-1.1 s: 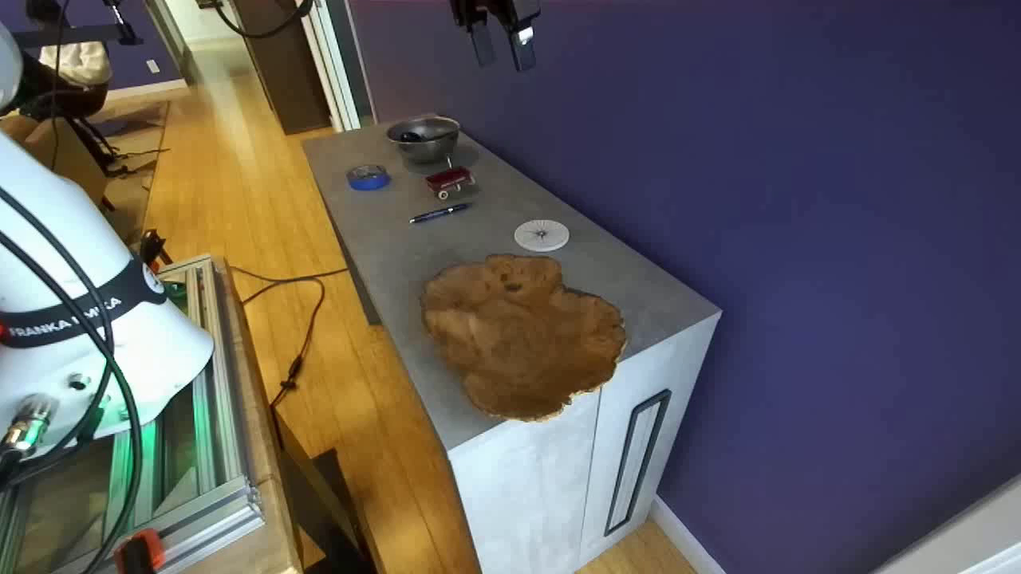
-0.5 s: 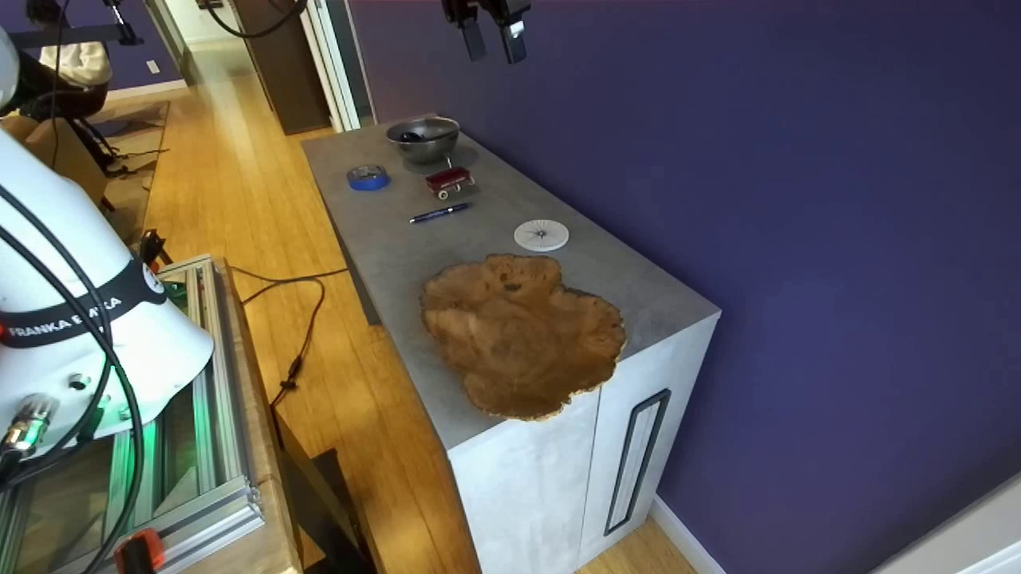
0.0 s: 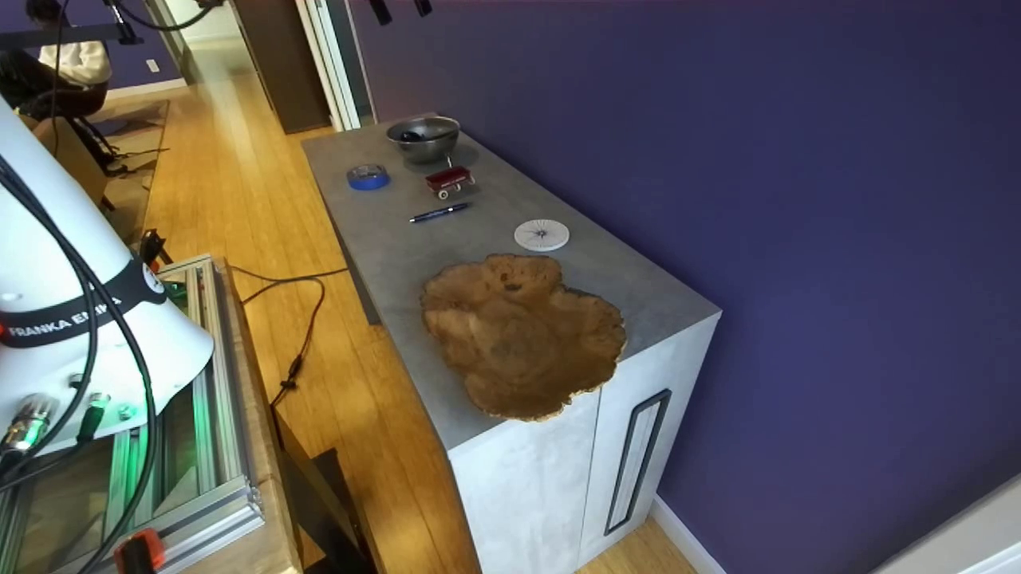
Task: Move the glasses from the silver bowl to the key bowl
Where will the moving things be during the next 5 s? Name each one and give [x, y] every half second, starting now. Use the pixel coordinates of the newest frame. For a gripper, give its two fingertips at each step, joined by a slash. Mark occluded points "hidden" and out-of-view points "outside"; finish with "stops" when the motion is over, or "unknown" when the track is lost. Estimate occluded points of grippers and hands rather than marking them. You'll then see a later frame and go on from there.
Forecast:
gripper: [430, 14]/[393, 23] outside/[310, 14] [362, 33]/[324, 51] [358, 55]/[321, 68] [366, 105]/[330, 109] [387, 101]/[352, 101] [409, 115]/[383, 116] [408, 127]/[391, 128] [407, 135]/[395, 135] [402, 134]/[399, 134] [416, 87]/[414, 87]

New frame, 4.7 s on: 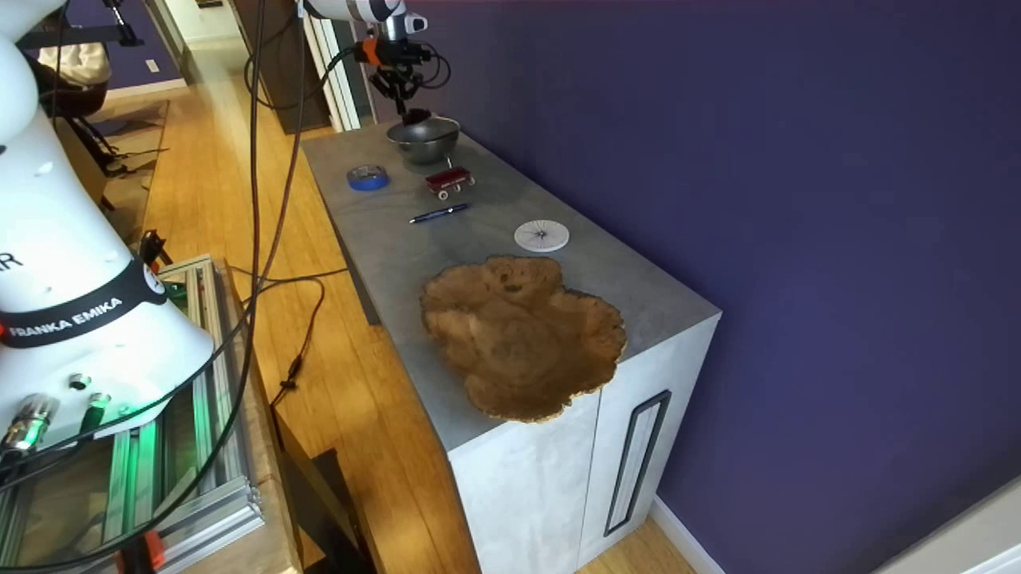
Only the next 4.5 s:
black sunglasses: [413, 116] [417, 123] [424, 132] [445, 154] [463, 172] [480, 187] [506, 203] [529, 220] [539, 220] [552, 232]
gripper: [404, 113]/[402, 113] [424, 89]/[421, 89] [406, 123]/[403, 122] [417, 130]/[415, 129] [445, 180]/[443, 178] [449, 186]/[448, 184] [499, 187]/[499, 184] [519, 199]/[520, 195] [525, 204]/[525, 200] [530, 214]/[527, 210]

